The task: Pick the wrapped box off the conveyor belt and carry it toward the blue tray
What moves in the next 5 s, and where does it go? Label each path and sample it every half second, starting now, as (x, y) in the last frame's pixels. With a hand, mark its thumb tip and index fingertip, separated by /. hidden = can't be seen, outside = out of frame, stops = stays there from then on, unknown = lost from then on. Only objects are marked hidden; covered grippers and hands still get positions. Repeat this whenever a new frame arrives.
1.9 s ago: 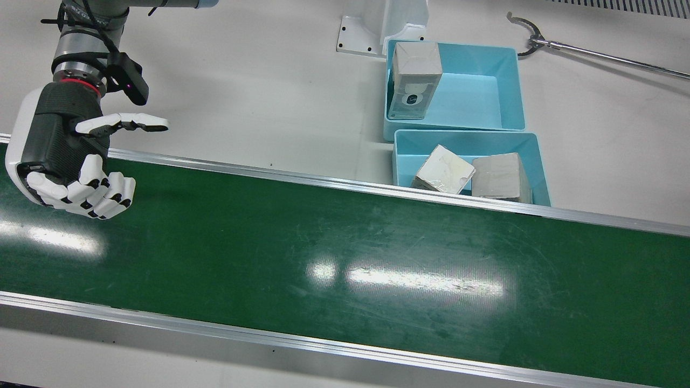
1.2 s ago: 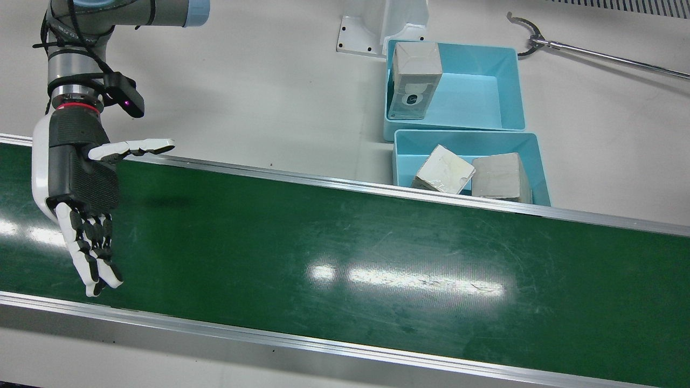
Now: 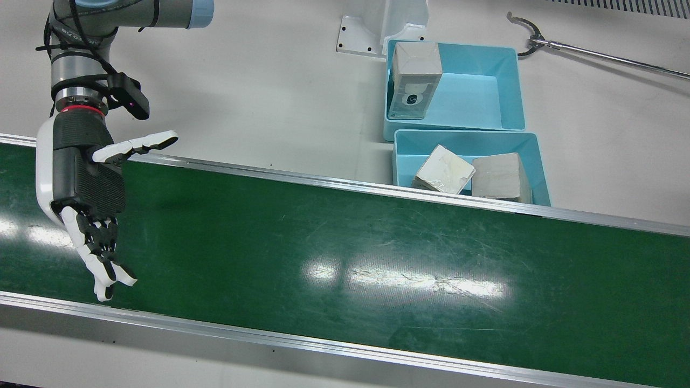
plastic-wrapped white box: hidden hidden hidden hidden (688, 301) (682, 296) (676, 292) (663, 286) (645, 281) (626, 276) (600, 273)
white five-fingered robot hand: (177, 137)/(135, 281) (178, 137)/(139, 280) (180, 137)/(142, 278) (181, 138)/(146, 277) (184, 141)/(149, 276) (188, 143)/(153, 276) (191, 144)/(158, 277) (198, 148)/(167, 281) (208, 151)/(179, 284) (214, 149)/(190, 283) (215, 148)/(191, 282)

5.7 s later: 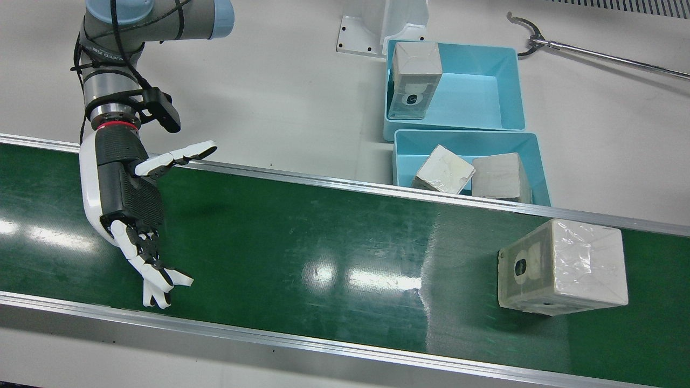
plastic-wrapped white box: (565, 267) (542, 265) (512, 260) (479, 255) (452, 251) (433, 248) (409, 244) (378, 238) (410, 182) (441, 126) (457, 95)
white five-fingered robot hand: (217, 147)/(193, 281) (219, 147)/(195, 281) (249, 161)/(226, 288) (287, 178)/(265, 297) (321, 187)/(300, 300) (349, 187)/(330, 296) (370, 192)/(357, 295) (377, 207)/(381, 299) (397, 156)/(413, 235) (417, 104)/(444, 171) (429, 73)/(460, 137)

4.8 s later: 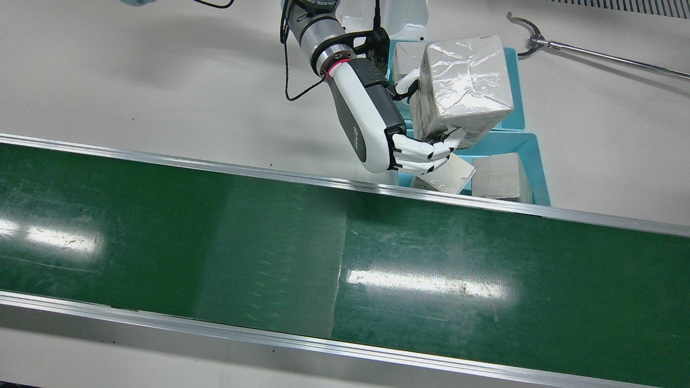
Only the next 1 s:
plastic-wrapped white box: (460, 93) (453, 99) (447, 105)
white five-fingered robot hand: (429, 73)/(464, 133) (428, 72)/(454, 145) (427, 71)/(446, 154)

